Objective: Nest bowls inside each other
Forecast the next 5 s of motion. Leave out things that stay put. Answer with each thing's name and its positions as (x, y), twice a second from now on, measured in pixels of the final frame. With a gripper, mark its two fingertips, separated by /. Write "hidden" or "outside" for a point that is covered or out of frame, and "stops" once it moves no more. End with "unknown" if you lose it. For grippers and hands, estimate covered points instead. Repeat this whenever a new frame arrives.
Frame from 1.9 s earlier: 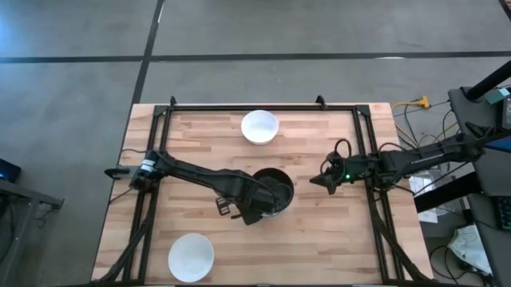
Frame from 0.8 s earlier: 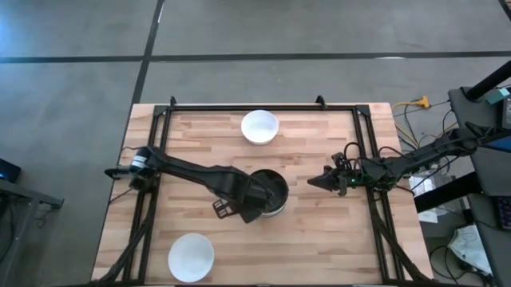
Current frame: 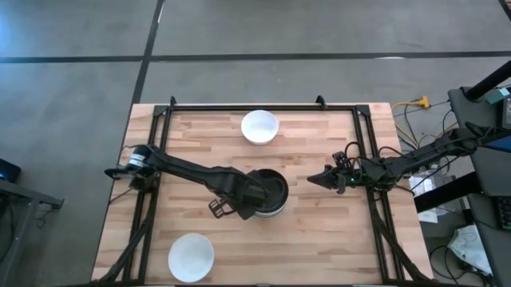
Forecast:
white bowl: (191, 257) (191, 257) (191, 257) (191, 257) (191, 257) (198, 252) (224, 227) (263, 180) (275, 180) (275, 182) (270, 186)
robot's left gripper: (241, 197)/(241, 197) (212, 205)/(212, 205) (189, 222)/(188, 228) (192, 226)/(193, 237) (200, 233)/(201, 242) (200, 238)/(200, 239) (223, 208)/(223, 208) (252, 162)/(252, 162) (263, 164)/(263, 164) (262, 166)/(262, 166) (256, 171)/(256, 171)
robot's right gripper: (307, 179)/(307, 179) (307, 180)/(307, 179) (307, 180)/(307, 180) (307, 180)/(307, 180) (307, 181)/(307, 181) (307, 184)/(307, 183) (309, 178)/(309, 177) (314, 159)/(314, 158) (321, 151)/(321, 150) stops

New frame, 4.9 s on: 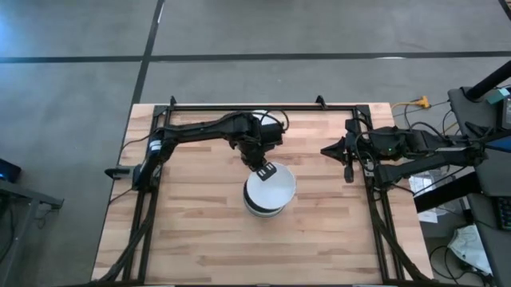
robot's left gripper: (258, 170)/(258, 170) (254, 170)/(254, 170) (256, 170)/(256, 170) (253, 167)/(257, 174) (254, 163)/(258, 172) (248, 171)/(252, 180) (245, 161)/(249, 169) (234, 144)/(236, 153) (244, 141)/(246, 150) (247, 115)/(249, 122) (244, 105)/(247, 112)
robot's right gripper: (320, 152)/(320, 151) (320, 152)/(320, 151) (320, 152)/(320, 151) (314, 161)/(314, 160) (284, 178)/(284, 177) (277, 182)/(277, 182) (281, 175)/(281, 175) (288, 145)/(288, 144) (286, 122)/(286, 119) (278, 115)/(277, 109) (275, 129)/(272, 122)

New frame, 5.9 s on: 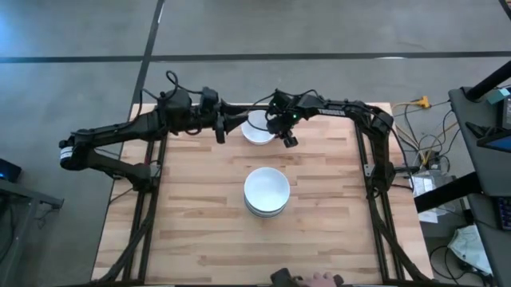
white bowl: (259, 127) (272, 122) (275, 122) (274, 127) (259, 157) (262, 179) (265, 184) (267, 187) stops
robot's left gripper: (245, 107)/(247, 114) (241, 119)/(241, 126) (229, 108)/(229, 118) (226, 108)/(227, 118) (214, 117)/(214, 126) (204, 128)/(205, 137) (200, 134)/(200, 142) (199, 135)/(200, 143) (201, 136)/(202, 144) (220, 151)/(219, 157) (247, 163)/(245, 167)
robot's right gripper: (274, 139)/(272, 134) (275, 138)/(275, 138) (277, 133)/(277, 133) (279, 144)/(279, 144) (265, 181)/(265, 181) (273, 200)/(273, 200) (275, 205)/(275, 205) (275, 209)/(275, 209) (276, 214)/(274, 209) (282, 207)/(282, 202) (286, 195)/(286, 194)

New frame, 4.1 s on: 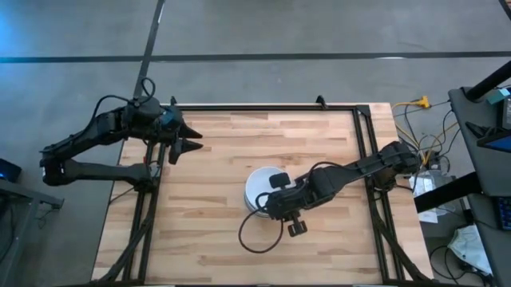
robot's left gripper: (201, 136)/(202, 144) (228, 153)/(225, 159) (251, 168)/(250, 171) (257, 186)/(257, 186) (251, 190)/(251, 190) (250, 182)/(250, 182) (252, 184)/(252, 184) (252, 183)/(252, 183) (248, 158)/(248, 158) (197, 115)/(197, 115) (178, 128)/(178, 128)
robot's right gripper: (276, 214)/(274, 208) (282, 204)/(282, 200) (287, 191)/(287, 191) (283, 189)/(283, 189) (277, 195)/(277, 195) (280, 184)/(280, 184) (279, 170)/(279, 170) (279, 170)/(279, 170) (284, 157)/(284, 157) (353, 104)/(353, 104) (363, 119)/(363, 119)

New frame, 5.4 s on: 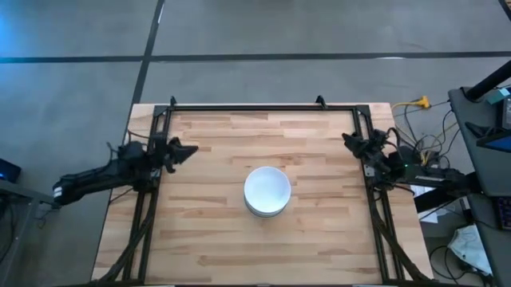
robot's left gripper: (197, 147)/(197, 147) (204, 158)/(204, 158) (207, 161)/(207, 161) stops
robot's right gripper: (343, 133)/(343, 133) (323, 150)/(323, 150) (318, 164)/(318, 164) stops

